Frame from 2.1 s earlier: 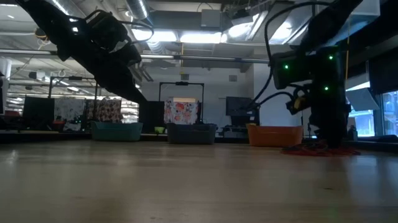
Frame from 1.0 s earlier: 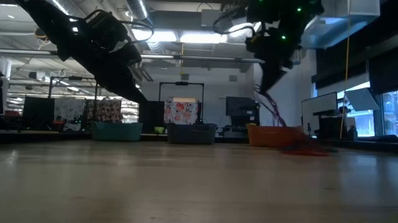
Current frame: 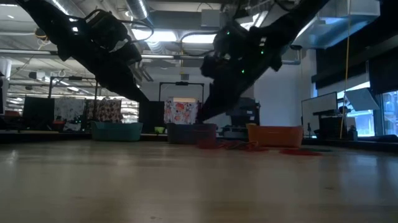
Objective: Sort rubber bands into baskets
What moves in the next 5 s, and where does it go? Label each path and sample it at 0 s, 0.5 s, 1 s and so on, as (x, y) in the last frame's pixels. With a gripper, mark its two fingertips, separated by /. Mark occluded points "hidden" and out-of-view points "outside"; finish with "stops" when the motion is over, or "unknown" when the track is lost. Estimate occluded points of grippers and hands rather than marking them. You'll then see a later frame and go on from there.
red rubber band: (208, 140) (197, 145) (195, 146) (196, 141) (200, 118) (194, 103) (202, 107) (201, 126) (200, 130) stops
green rubber band: (211, 143) (200, 146) (198, 147) (197, 147) (195, 147) (192, 147) stops
robot's right gripper: (198, 118)/(198, 119) (210, 122)/(209, 124) (196, 149)/(197, 146) (191, 141)/(191, 140) (201, 75)/(201, 75) (191, 52)/(191, 52) (199, 70)/(199, 70) (198, 94)/(203, 94) (217, 110)/(217, 111) (226, 151)/(223, 145) (219, 150)/(219, 147)

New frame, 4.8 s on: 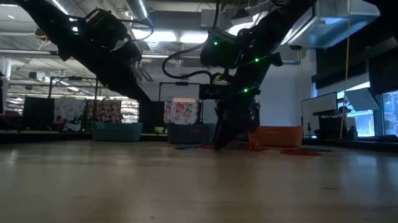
red rubber band: (216, 146) (217, 146) (206, 123) (196, 105) (194, 103) (183, 97) (184, 92) (196, 77) (199, 90) (199, 111) (198, 129)
green rubber band: (192, 147) (192, 147) (193, 142) (194, 137) (194, 132) (188, 126) (186, 131) (197, 143) (200, 146) stops
green rubber band: (233, 145) (233, 145) (228, 144) (225, 144) stops
robot's right gripper: (217, 149)/(216, 143) (220, 152)/(220, 152) (216, 118)/(216, 118) (188, 67)/(188, 67) (191, 71)/(191, 71) (182, 64)/(182, 63) (182, 59)/(182, 59) (185, 65)/(185, 65) (189, 79)/(189, 79) (190, 100)/(190, 100) (206, 93)/(210, 92)

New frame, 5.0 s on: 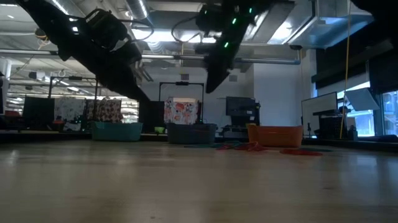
red rubber band: (252, 147) (252, 147) (252, 147) (249, 143) (246, 139) (216, 114) (185, 88) (184, 90) (191, 107) (198, 123) (199, 126)
robot's left gripper: (148, 102)/(147, 101) (148, 102)/(147, 101) (148, 102)/(147, 101) (148, 102)/(147, 101) (148, 102)/(147, 101) (148, 102)/(147, 101) (148, 102)/(147, 101) (148, 101)/(148, 100) (148, 101)/(148, 100) (147, 102)/(147, 101) (158, 101)/(156, 99)
robot's right gripper: (206, 93)/(210, 92) (246, 118)/(246, 118) (254, 153)/(254, 150) (256, 155)/(256, 155) (246, 128)/(246, 128) (216, 77)/(216, 78) (190, 60)/(190, 60) (190, 73)/(190, 73) (194, 102)/(197, 101) (217, 92)/(218, 94) (248, 137)/(246, 134)

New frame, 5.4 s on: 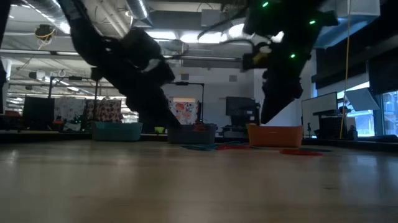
green rubber band: (198, 147) (198, 147) (197, 147) (186, 143) (150, 122) (124, 103) (118, 100) (116, 104) (116, 112) (117, 120) hidden
robot's left gripper: (178, 125)/(177, 125) (191, 146)/(191, 147) (188, 147)/(188, 148) (176, 129)/(176, 129) (140, 100)/(140, 100) (125, 79)/(125, 79) (120, 77)/(120, 77) (116, 78)/(116, 78) (116, 91)/(116, 91) (120, 107)/(120, 107) (116, 102)/(120, 105)
robot's right gripper: (263, 123)/(263, 118) (251, 115)/(253, 111) (250, 114)/(252, 110) (250, 114)/(252, 110) (251, 114)/(252, 110) (250, 114)/(252, 110) stops

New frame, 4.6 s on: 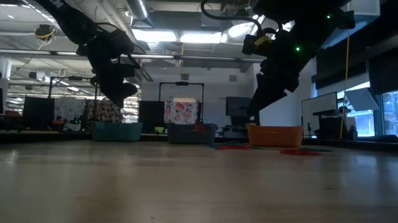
green rubber band: (223, 145) (223, 145) (223, 145) (223, 145) (223, 145) (223, 145) (223, 145) (223, 145) (220, 145) (202, 130) (182, 118)
green rubber band: (229, 143) (229, 143) (229, 143) (229, 143) (229, 143) (229, 143) (229, 143) (229, 143) (228, 143) (217, 142) (207, 141)
robot's left gripper: (120, 107)/(121, 107) (118, 96)/(122, 98) (142, 82)/(144, 81) (160, 92)/(160, 91) (174, 100)/(175, 99) (195, 120)/(197, 122) (208, 136)/(209, 138) (211, 143)/(211, 145) (208, 146)/(208, 146) (197, 129)/(197, 129) (173, 87)/(173, 87)

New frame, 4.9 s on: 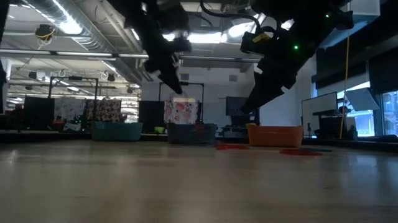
green rubber band: (188, 118) (159, 118) (130, 118) hidden hidden hidden hidden hidden hidden hidden hidden
green rubber band: (208, 141) (204, 142) (200, 143) (198, 144) (198, 144) (198, 144) (198, 144) (198, 144) (194, 139) (168, 116) hidden
robot's left gripper: (178, 94)/(178, 94) (151, 82)/(151, 82) (120, 96)/(120, 96) (118, 102)/(119, 102) (129, 98)/(131, 100) (152, 99)/(153, 97) (186, 128)/(185, 129) (189, 144)/(188, 145) (185, 140)/(185, 140) (166, 93)/(166, 93) (126, 82)/(126, 82)

